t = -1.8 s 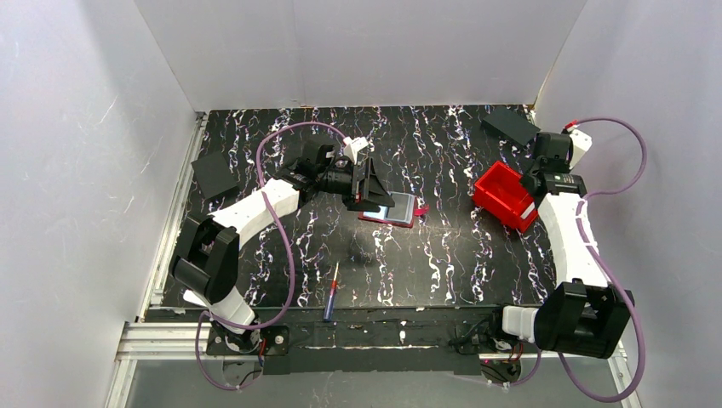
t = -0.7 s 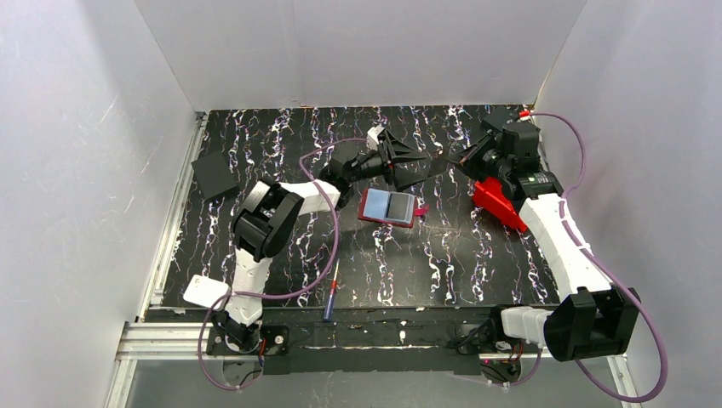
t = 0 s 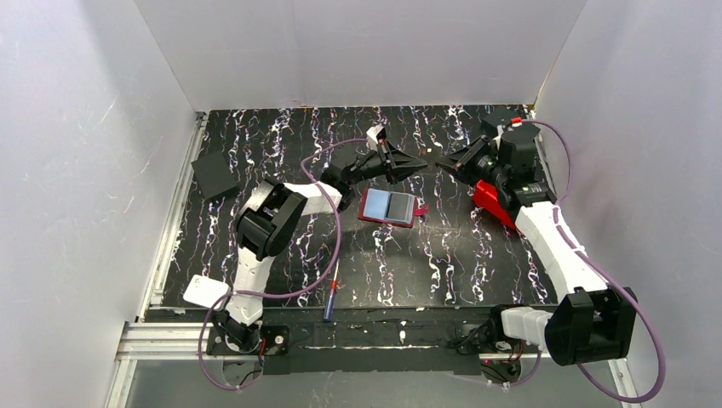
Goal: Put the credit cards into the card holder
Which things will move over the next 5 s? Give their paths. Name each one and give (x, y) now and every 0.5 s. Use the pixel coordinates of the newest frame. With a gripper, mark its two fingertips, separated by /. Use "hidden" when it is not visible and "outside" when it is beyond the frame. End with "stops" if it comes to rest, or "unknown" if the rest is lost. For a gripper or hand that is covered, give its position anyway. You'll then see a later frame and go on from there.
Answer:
red card holder: (387, 207) (387, 207) (387, 207) (387, 207) (387, 207) (387, 207) (387, 207) (387, 207) (390, 208) (397, 209) (403, 210)
black credit card: (431, 157) (427, 152) (412, 174) (398, 198) (395, 206) (395, 206) (395, 204) (395, 204) (395, 204) hidden hidden
robot's left gripper: (427, 166)/(427, 166) (423, 162)/(423, 162) (367, 191)/(370, 181) (366, 199)/(371, 196) (371, 211)/(374, 210) (369, 212)/(370, 212) stops
robot's right gripper: (438, 158)/(439, 160) (424, 154)/(426, 157) (414, 170)/(414, 170) (394, 203)/(394, 203) (397, 206)/(397, 206) (395, 205)/(395, 205) (394, 202)/(394, 202) (391, 203)/(391, 203) (392, 204)/(392, 204) (388, 204)/(390, 206) (386, 199)/(401, 206)

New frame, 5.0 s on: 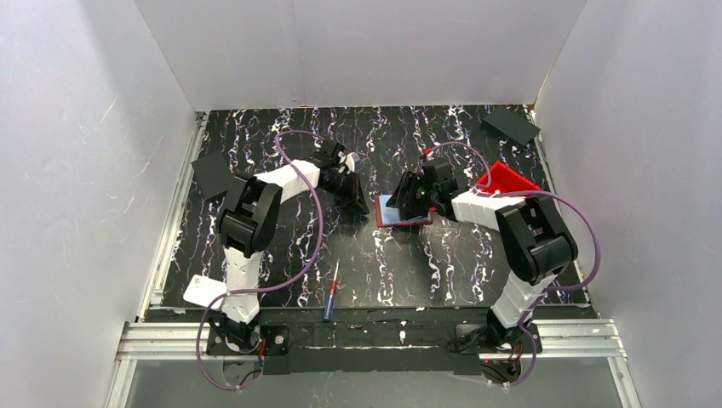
red card holder: (403, 210) (410, 213) stops
robot's left gripper: (368, 213)/(369, 213) (374, 209)/(375, 208) (385, 214)/(386, 213) (389, 219)/(390, 218) (397, 221)/(398, 221) (399, 227)/(399, 226) (397, 229)/(397, 229) (398, 227)/(398, 227) (398, 226)/(398, 226) (397, 221)/(397, 221) (384, 211)/(384, 211)
robot's right gripper: (388, 202)/(404, 208) (392, 206)/(414, 211) (398, 210)/(424, 212) (409, 202)/(432, 204) (417, 203)/(433, 206) (419, 204)/(429, 205) (421, 204)/(435, 205) (425, 205)/(427, 205) (426, 205)/(426, 205) (427, 208)/(427, 208) (417, 208)/(417, 208)

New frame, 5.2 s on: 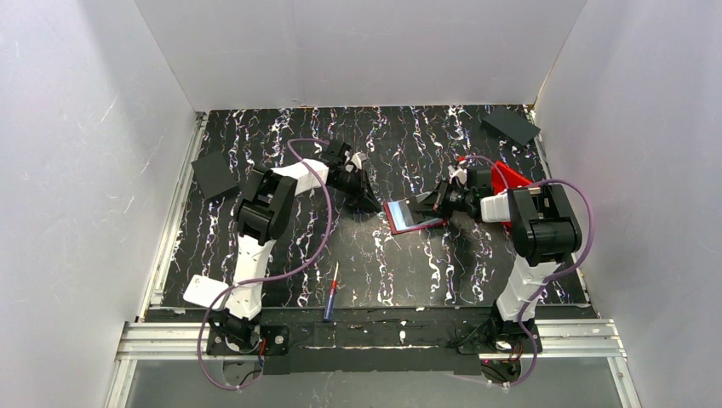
red card holder: (414, 214) (424, 215) (433, 216) (435, 215) (437, 214) (424, 214) (413, 213) stops
black credit card: (421, 208) (431, 211) (441, 213) (443, 213) (444, 213) (431, 213) (420, 213) stops
robot's left gripper: (381, 210)/(381, 210) (373, 211)/(373, 211) (392, 222)/(392, 221) (394, 222)/(394, 222) (396, 219)/(396, 219) (386, 221)/(386, 221) (374, 213)/(376, 211) (393, 211)/(394, 210) stops
robot's right gripper: (415, 209)/(415, 209) (407, 204)/(415, 208) (415, 208)/(435, 211) (423, 201)/(447, 205) (425, 207)/(446, 210) (405, 205)/(420, 212) (392, 201)/(409, 209) (405, 206)/(411, 208) stops

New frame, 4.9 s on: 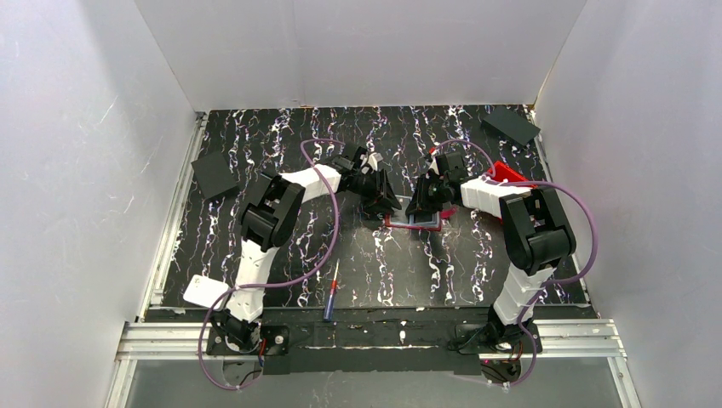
red card holder: (413, 213) (413, 213) (413, 213) (420, 214) (417, 212) (408, 209) (398, 207) stops
robot's left gripper: (395, 213)/(400, 210) (391, 214)/(397, 210) (394, 214)/(396, 213) (400, 217)/(403, 216) (402, 211)/(407, 209) (384, 209)/(396, 206) (375, 218)/(388, 217) (380, 211)/(393, 210) (385, 213)/(396, 210) stops
robot's right gripper: (406, 211)/(410, 211) (406, 211)/(409, 211) (406, 211)/(409, 211) (403, 209)/(415, 212) (407, 202)/(428, 207) (428, 210)/(454, 216) (428, 199)/(455, 208) (533, 185)/(562, 204) (526, 199)/(552, 214) (524, 209)/(546, 220) (531, 213)/(545, 220)

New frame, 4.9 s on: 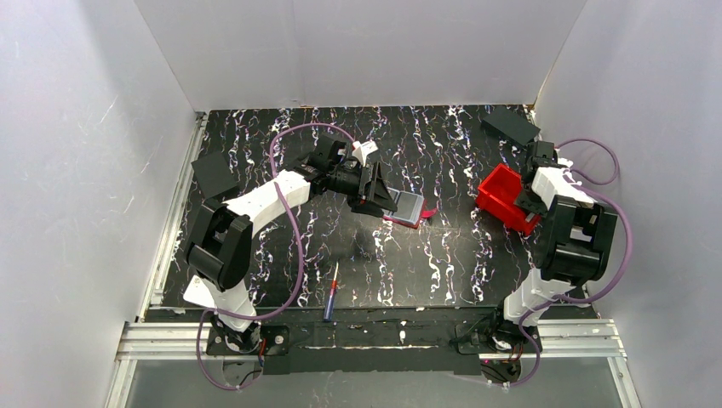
red plastic bin: (510, 198) (512, 202) (515, 206) (518, 209) (520, 210) (520, 211) (508, 201) (498, 193) (496, 193) (498, 194) (500, 198)
robot's right gripper: (528, 212)/(545, 220) (533, 214)/(545, 220) (535, 217)/(543, 221) (540, 219)/(544, 221) (541, 217)/(545, 219) (529, 216)/(533, 218) (513, 202)/(516, 205) (505, 197)/(508, 199) (517, 204)/(519, 207) (519, 206)/(522, 209) (521, 215)/(527, 219)

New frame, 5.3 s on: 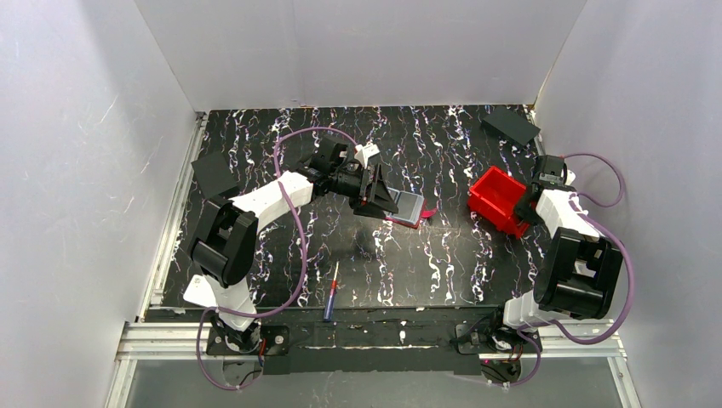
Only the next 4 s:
red plastic bin: (502, 202) (504, 207) (506, 210) (508, 211) (509, 212) (511, 215) (515, 221) stops
robot's left gripper: (387, 216)/(397, 213) (387, 217)/(398, 213) (387, 217)/(398, 213) (388, 217)/(398, 213) (388, 217)/(398, 213) (388, 217)/(398, 213) (388, 218)/(398, 214) (404, 226)/(416, 223) (466, 226)/(484, 222)
robot's right gripper: (521, 215)/(527, 220) (524, 220)/(528, 222) (526, 223)/(530, 226) (527, 218)/(527, 219) (524, 217)/(524, 218) (534, 225)/(534, 226) (536, 232)/(537, 234) stops

